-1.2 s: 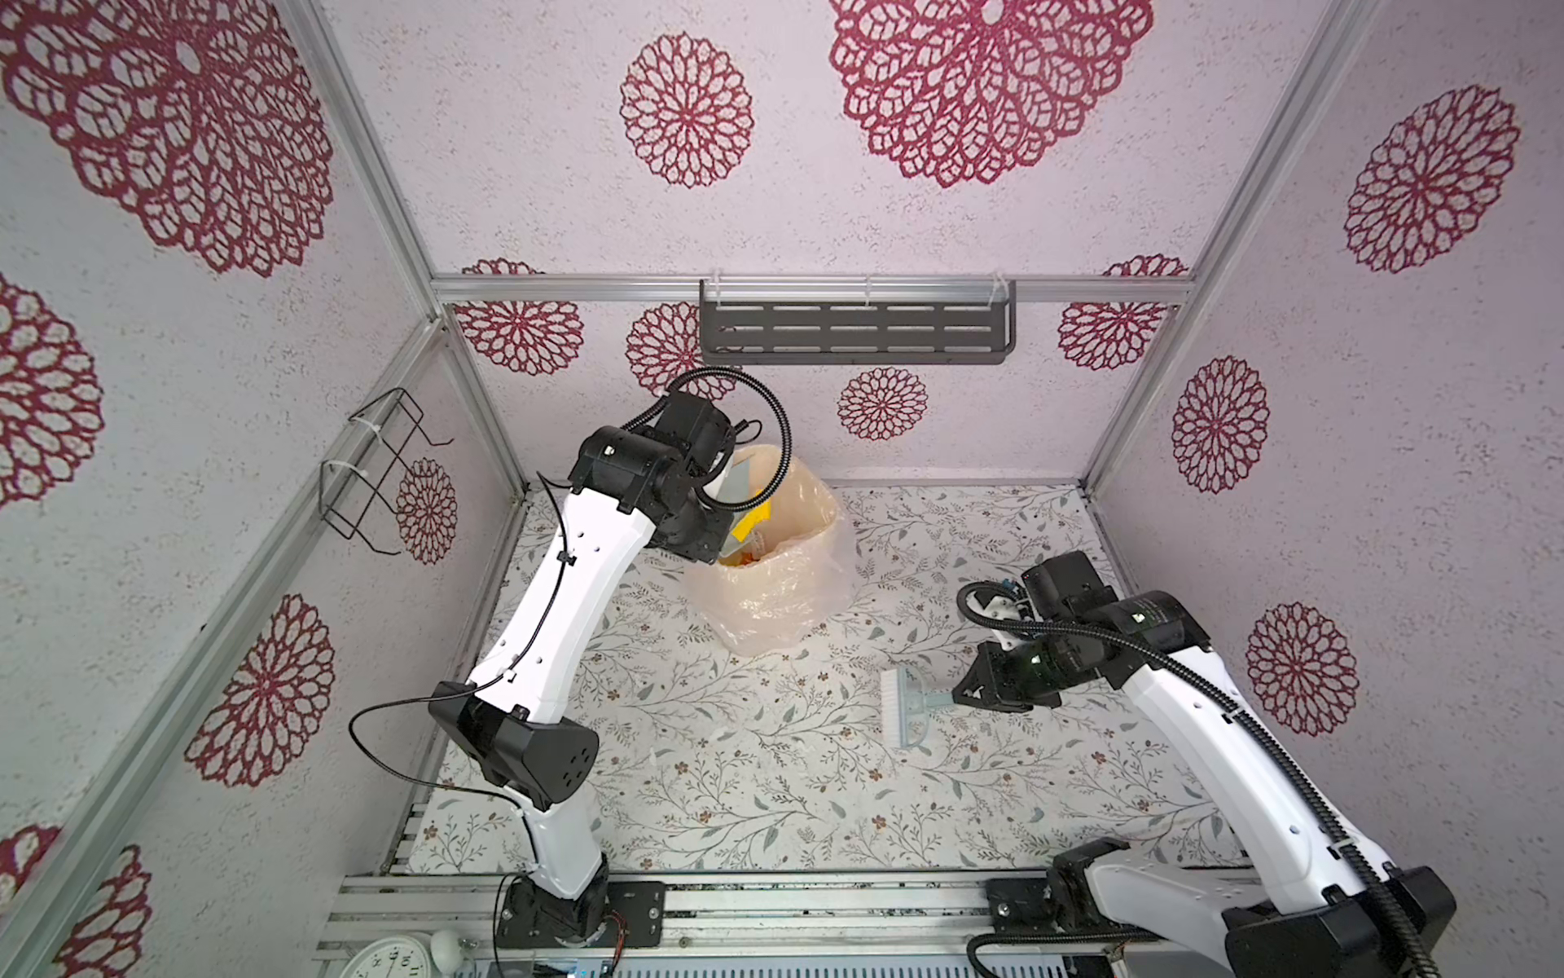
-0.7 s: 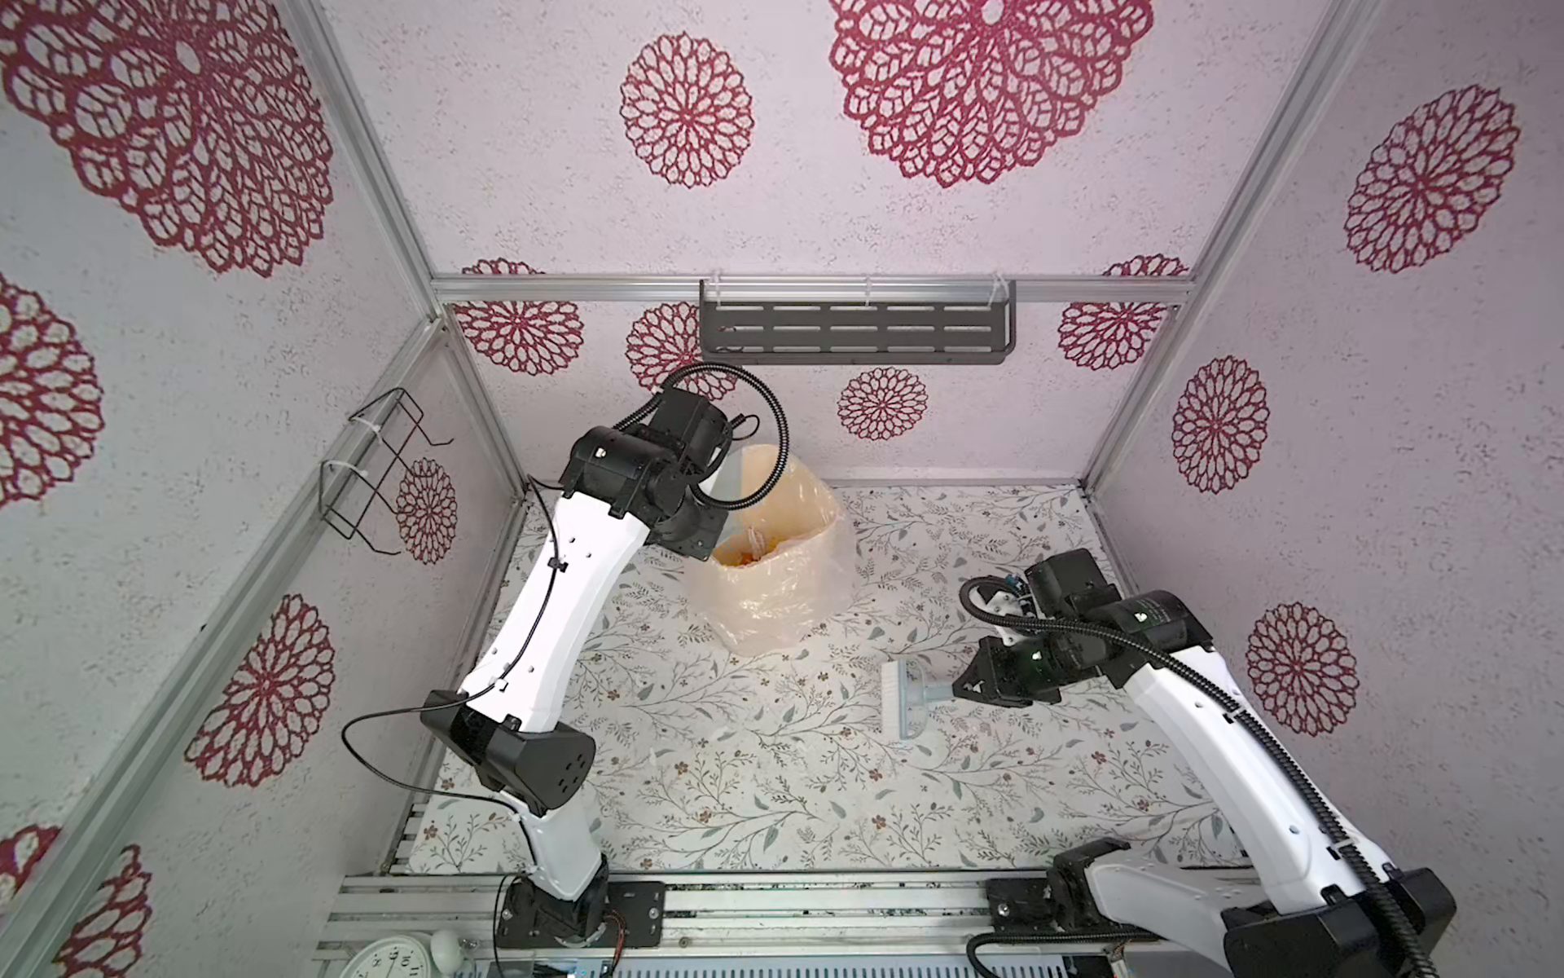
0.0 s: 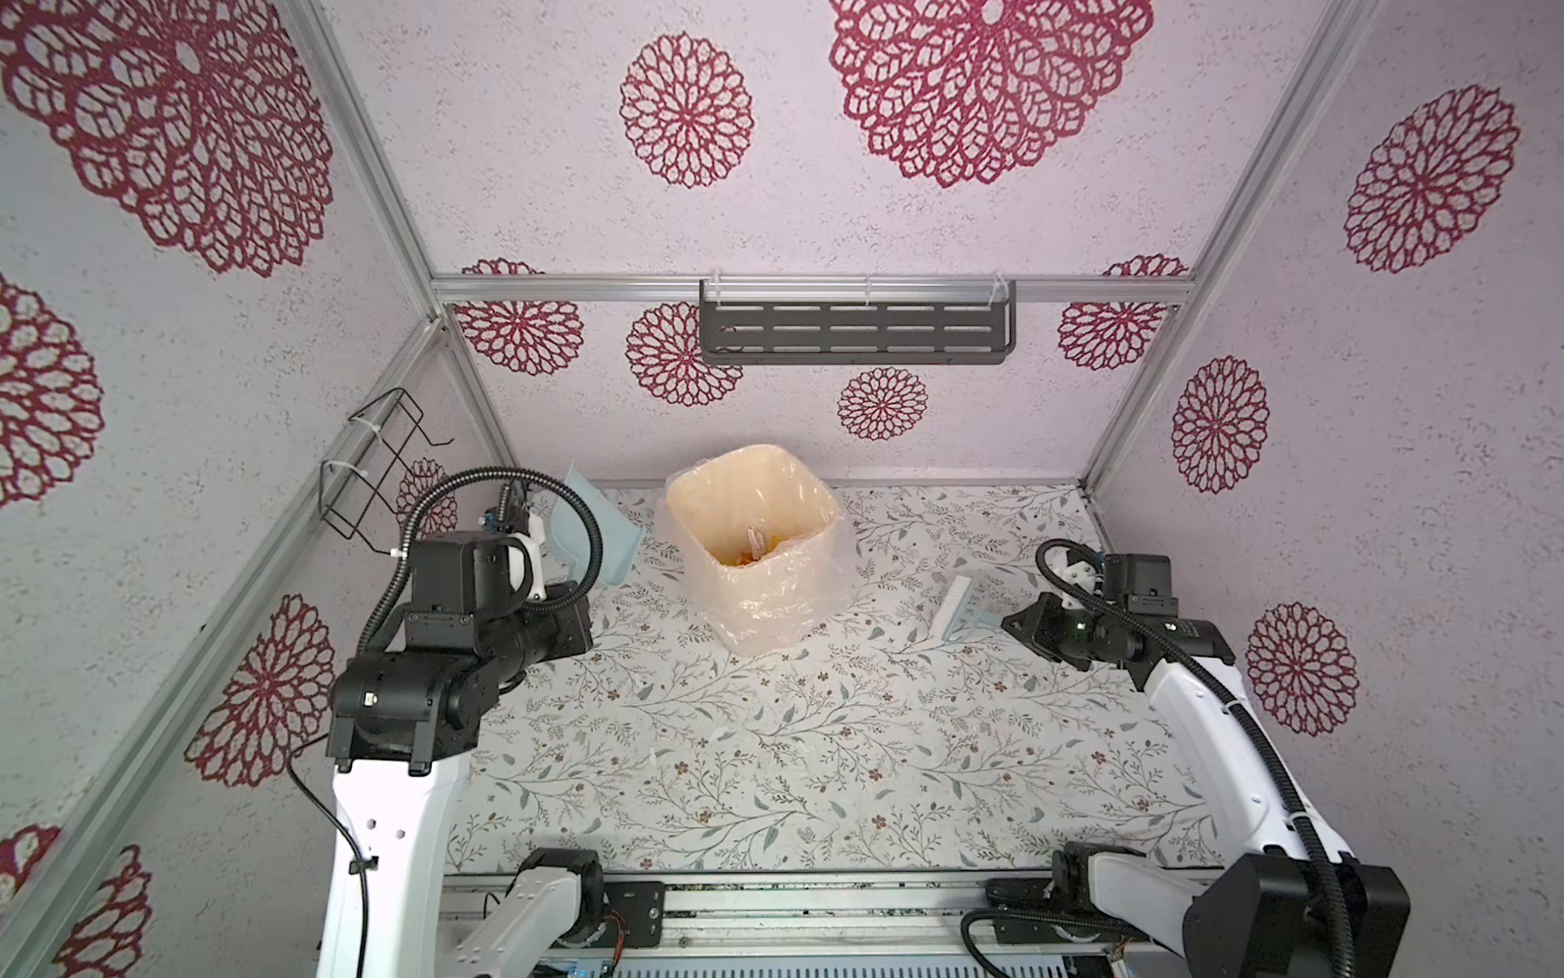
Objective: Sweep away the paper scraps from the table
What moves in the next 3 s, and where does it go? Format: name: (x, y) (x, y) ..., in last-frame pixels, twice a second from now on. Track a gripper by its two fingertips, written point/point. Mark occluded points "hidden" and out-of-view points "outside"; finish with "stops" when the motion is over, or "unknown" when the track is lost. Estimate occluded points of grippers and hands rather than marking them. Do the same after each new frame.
light blue dustpan: (589, 540) (604, 609) (618, 643) (621, 656) (621, 662) stops
light blue hand brush: (965, 611) (977, 650) (980, 670) stops
robot's left gripper: (577, 604)/(586, 602) (603, 666)/(610, 661) (623, 694)/(628, 689) (634, 699)/(638, 693) (629, 710)/(644, 684) (597, 688)/(640, 647) (543, 625)/(605, 602)
robot's right gripper: (1006, 624)/(1009, 626) (1008, 665)/(1011, 668) (1009, 695)/(1016, 705) (1018, 683)/(1035, 706) (1021, 673)/(1042, 695) (996, 638)/(1037, 652) (995, 630)/(1057, 634)

